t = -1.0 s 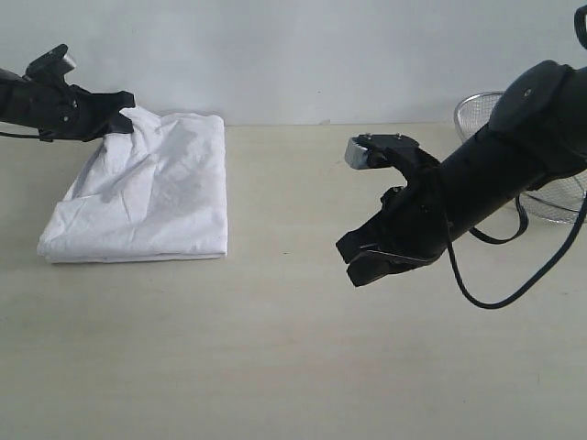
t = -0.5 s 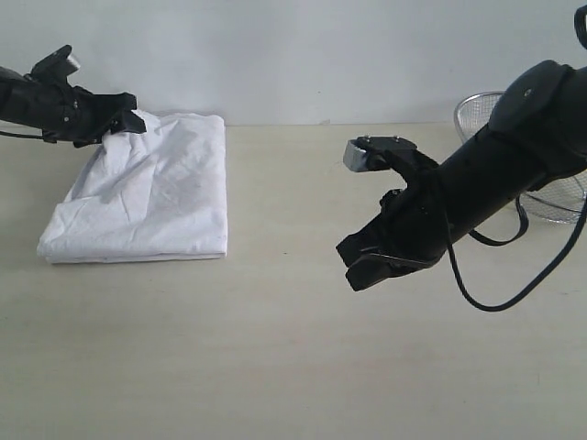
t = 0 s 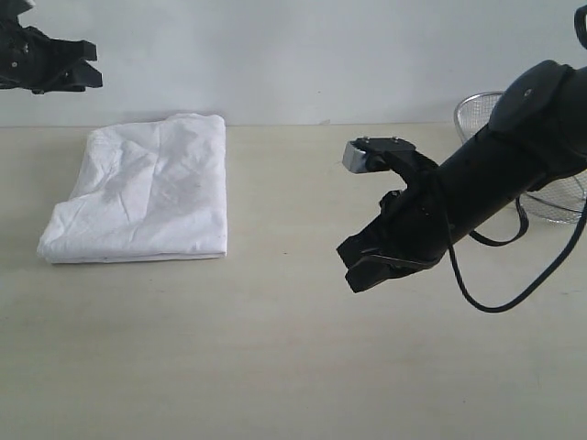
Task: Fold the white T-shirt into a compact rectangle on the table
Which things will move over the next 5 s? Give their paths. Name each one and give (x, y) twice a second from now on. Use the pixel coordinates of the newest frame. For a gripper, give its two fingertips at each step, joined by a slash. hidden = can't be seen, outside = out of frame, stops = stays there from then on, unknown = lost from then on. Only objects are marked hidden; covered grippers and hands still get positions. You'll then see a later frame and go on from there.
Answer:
robot's left gripper: (87, 86)/(105, 81) (120, 139)/(122, 139) (93, 133)/(96, 133) (48, 26)/(52, 25) (73, 261)/(77, 261) (33, 308)/(37, 308) stops
robot's right gripper: (348, 285)/(348, 285) (348, 282)/(348, 282) (348, 281)/(349, 281) (373, 195)/(373, 195) (456, 259)/(456, 259) (454, 272)/(455, 272) (457, 268)/(457, 268) outside outside outside outside

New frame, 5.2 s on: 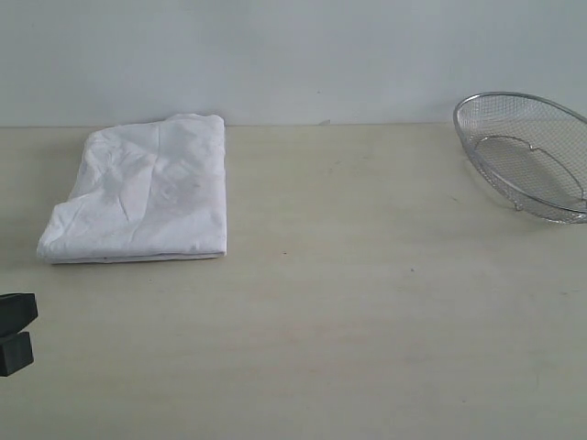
robot's left gripper: (31, 307)/(36, 307) (31, 307)/(36, 307) (31, 307)/(36, 307) outside outside outside outside outside outside outside outside

